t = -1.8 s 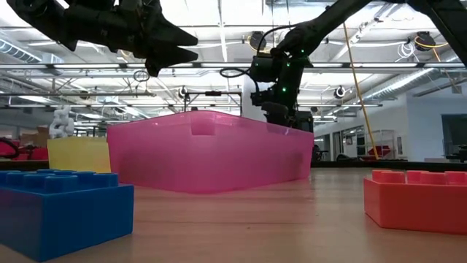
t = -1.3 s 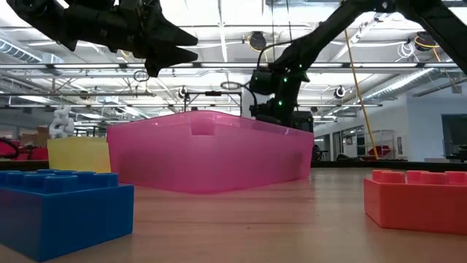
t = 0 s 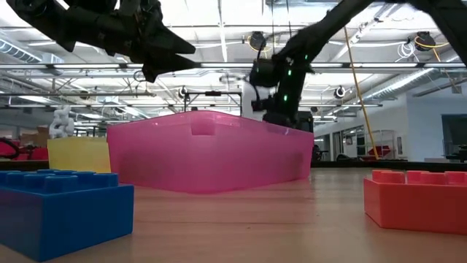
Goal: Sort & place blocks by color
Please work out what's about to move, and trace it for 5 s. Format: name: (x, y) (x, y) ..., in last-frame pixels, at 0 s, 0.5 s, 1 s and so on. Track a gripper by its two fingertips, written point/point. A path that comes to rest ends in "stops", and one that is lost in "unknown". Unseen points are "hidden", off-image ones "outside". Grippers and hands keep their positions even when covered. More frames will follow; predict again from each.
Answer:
green block: hidden (252, 85) (232, 97) hidden hidden hidden hidden hidden hidden hidden hidden
robot's left gripper: (196, 64)/(195, 50) (195, 66)/(195, 52) (195, 68)/(195, 54) (194, 69)/(194, 55) (193, 73)/(193, 60) (192, 75)/(192, 62) stops
robot's right gripper: (277, 152)/(279, 151) (258, 84)/(259, 87) (239, 89)/(239, 94) (234, 102)/(235, 108) (235, 109)/(238, 110) (236, 107)/(239, 106) (248, 128)/(247, 125) (260, 158)/(255, 153) (257, 159)/(254, 156) (245, 158)/(245, 156) (267, 168)/(267, 167)

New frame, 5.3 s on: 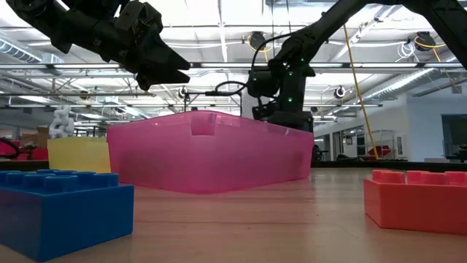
blue block: hidden hidden hidden (305, 159) (322, 117) (395, 83) (464, 57) hidden hidden hidden hidden
robot's left gripper: (190, 79)/(190, 67) (190, 79)/(189, 66) (190, 78)/(189, 66) (190, 78)/(189, 66) (190, 78)/(190, 65) (199, 52)/(198, 36) outside outside outside (136, 36)/(112, 8) (14, 27)/outside
robot's right gripper: (287, 161)/(287, 161) (298, 144)/(291, 143) (299, 165)/(290, 159) (306, 165)/(302, 164) (320, 122)/(318, 123) (373, 78)/(368, 82) outside outside outside outside outside

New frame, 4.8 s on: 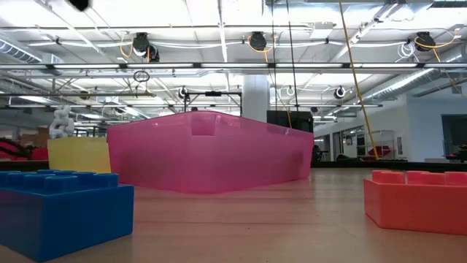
red block: hidden hidden hidden hidden hidden hidden (123, 27) (146, 71) (138, 111) hidden hidden
robot's left gripper: (86, 5)/outside outside outside outside outside outside (125, 30)/(123, 25) (148, 72)/(152, 71) (126, 117)/(132, 117) (126, 124)/(140, 125) (139, 107)/(147, 100)
robot's right gripper: outside outside outside outside outside outside outside (320, 15)/(322, 27) (318, 37)/(321, 43) (315, 53)/(320, 57) (316, 54)/(321, 57)

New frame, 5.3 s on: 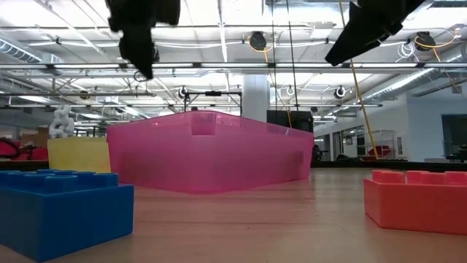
blue block: (62, 212) (62, 212) (62, 212) (62, 212) (91, 187) (184, 79) (221, 42) (239, 26) (243, 24) stops
robot's left gripper: (150, 81)/(150, 67) (144, 58)/(115, 27) (139, 63)/(66, 26) (130, 145)/outside (104, 196)/(4, 213) (195, 76)/(175, 61) (229, 42)/(230, 17) (227, 45)/(228, 21) (234, 37)/(235, 10) stops
robot's right gripper: (326, 57)/(331, 60) (332, 46)/(337, 53) (329, 44)/(334, 53) (330, 43)/(335, 54) (330, 43)/(335, 54) (321, 4)/(313, 22) outside outside (255, 8)/(241, 2) (250, 14)/(242, 9) (252, 21)/(247, 17)

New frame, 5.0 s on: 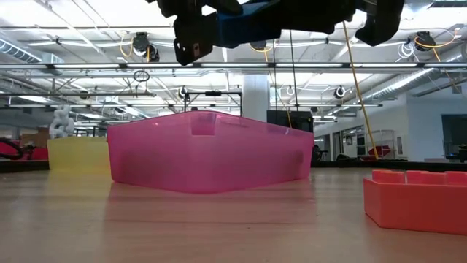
blue block: (247, 23) (290, 22) hidden hidden hidden hidden hidden hidden hidden hidden hidden
red block: (422, 201) (422, 201) (422, 201) (422, 201) (422, 201) (422, 201) (422, 201) (422, 201) (422, 201) (418, 199) (413, 196)
robot's left gripper: (234, 39)/(235, 10) (220, 31)/outside (223, 37)/(218, 8) (239, 7)/outside outside outside outside outside outside outside outside
robot's right gripper: (252, 21)/(247, 17) (289, 10)/(283, 7) outside outside outside outside outside outside outside outside/(431, 94) outside/(408, 162)

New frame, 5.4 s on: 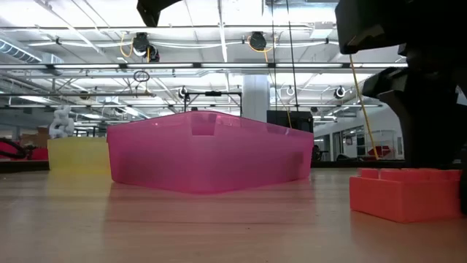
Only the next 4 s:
red block: (409, 194) (354, 97) (283, 0) (234, 0) (213, 5) (200, 6) (197, 3) (195, 1) (183, 0)
robot's left gripper: outside outside outside outside outside outside/(177, 2) outside outside outside
robot's right gripper: outside/(423, 176) (412, 127)/(383, 128) outside outside/(232, 3) outside/(214, 7) outside/(200, 17) outside/(196, 12) outside/(195, 13) outside/(196, 19)

